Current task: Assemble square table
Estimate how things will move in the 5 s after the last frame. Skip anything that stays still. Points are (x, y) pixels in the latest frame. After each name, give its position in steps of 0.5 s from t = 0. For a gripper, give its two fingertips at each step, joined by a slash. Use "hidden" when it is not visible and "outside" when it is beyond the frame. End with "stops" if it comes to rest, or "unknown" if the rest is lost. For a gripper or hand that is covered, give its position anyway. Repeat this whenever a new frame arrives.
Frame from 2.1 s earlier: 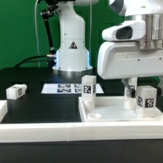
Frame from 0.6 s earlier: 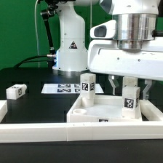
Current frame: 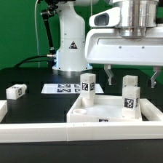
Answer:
gripper: (117, 85)/(148, 87) (112, 81)/(143, 83) (87, 76)/(117, 76) (79, 77)/(108, 77) (41, 81)/(69, 81) (25, 84)/(52, 85) (23, 83)/(48, 84) (18, 82)/(41, 83) (9, 82)/(31, 83) (2, 83)/(23, 84) outside/(20, 87)

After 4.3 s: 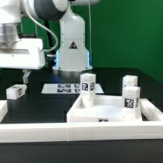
white table leg with tags: (17, 91) (17, 91) (17, 91) (17, 91) (17, 91) (16, 91) (18, 90) (27, 85) (39, 77) (43, 79) (53, 80)
gripper: (1, 83)/(21, 84) outside/(20, 86) (0, 88)/(20, 88) (3, 91)/(23, 91) (1, 93)/(21, 93) (5, 93)/(17, 94) (6, 93)/(15, 94) (19, 85)/(29, 85) (35, 76)/(45, 76) (35, 79)/(46, 79) (46, 75)/(58, 75)

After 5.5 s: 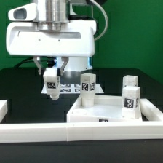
white square tabletop: (106, 111) (106, 111) (106, 111) (106, 111) (106, 111) (106, 111) (106, 111) (106, 111) (106, 111) (105, 111) (102, 112)
white table leg with tags: (52, 84) (66, 80) (74, 79) (77, 81) (78, 82) (79, 86) (79, 90) (80, 93) (81, 95) (80, 98) (78, 98)
white table leg with tags: (88, 89) (88, 89) (88, 89) (88, 89) (88, 89) (88, 89) (88, 89) (88, 89) (88, 89) (86, 90) (83, 90)
white table leg with tags: (130, 92) (130, 92) (130, 92) (130, 92) (130, 92) (130, 92) (130, 92) (130, 92) (130, 92) (128, 92) (125, 92)
gripper: (46, 75)/(59, 76) (64, 67)/(77, 67) (65, 68)/(78, 68) (73, 68)/(87, 68) (70, 69)/(84, 69) (71, 75)/(85, 75) (73, 76)/(86, 77) (73, 80)/(87, 80) (75, 83)/(88, 83) (74, 86)/(88, 86) (73, 86)/(86, 87)

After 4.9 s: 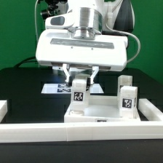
white square tabletop: (102, 112) (102, 112) (102, 112) (102, 112) (102, 112) (102, 112) (102, 112) (102, 112) (104, 111) (105, 110) (105, 110)
white table leg with tags: (78, 98) (77, 98) (77, 98) (77, 98) (77, 98) (77, 98) (77, 98) (76, 98) (79, 98) (83, 98) (84, 98)
white table leg with tags: (83, 90) (83, 90) (83, 90) (83, 90) (83, 90) (83, 90) (83, 90) (83, 90) (82, 90) (80, 90) (79, 90)
white table leg with tags: (125, 92) (125, 92) (125, 92) (125, 92) (125, 92) (125, 92) (125, 92) (125, 92) (124, 91) (121, 90) (120, 90)
white table leg with tags: (128, 103) (128, 103) (128, 103) (128, 103) (128, 103) (128, 103) (128, 103) (128, 103) (131, 101) (133, 100) (134, 99)
gripper: (73, 86)/(86, 87) (65, 85)/(93, 87) (64, 85)/(94, 87) (61, 78)/(91, 80) (65, 83)/(95, 83) (61, 88)/(92, 87) (67, 88)/(86, 88) (70, 88)/(83, 89) (75, 88)/(84, 90) (80, 88)/(86, 91) (79, 87)/(91, 92)

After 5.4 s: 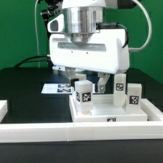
white table leg with tags: (84, 98) (84, 98) (84, 98) (86, 99) (86, 99) (86, 99) (89, 99) stops
white table leg with tags: (79, 90) (79, 90) (79, 90) (79, 90) (79, 90) (77, 91) (74, 91) stops
white table leg with tags: (120, 90) (120, 90) (120, 90) (120, 90) (119, 90) (117, 89) (112, 88) (110, 88) stops
gripper: (76, 88)/(98, 92) (73, 89)/(101, 91) (71, 90)/(100, 88) (76, 90)/(94, 89) (78, 90)/(92, 89) (80, 90)/(92, 91) (85, 90)/(92, 92) (85, 90)/(93, 93) (79, 89)/(104, 92) (77, 90)/(106, 91) (73, 91)/(103, 89)

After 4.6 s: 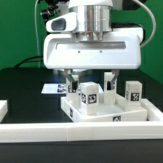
white table leg with tags: (89, 99) (89, 99) (89, 99) (88, 100) (86, 100) (89, 100) (90, 100) stops
gripper: (77, 90)/(107, 90) (73, 91)/(102, 89) (80, 91)/(96, 89) (79, 91)/(92, 90) (79, 91)/(92, 92) (84, 90)/(93, 92) (85, 91)/(94, 93) (80, 89)/(103, 92) (75, 91)/(105, 91) (76, 93)/(105, 91) (79, 93)/(105, 90)

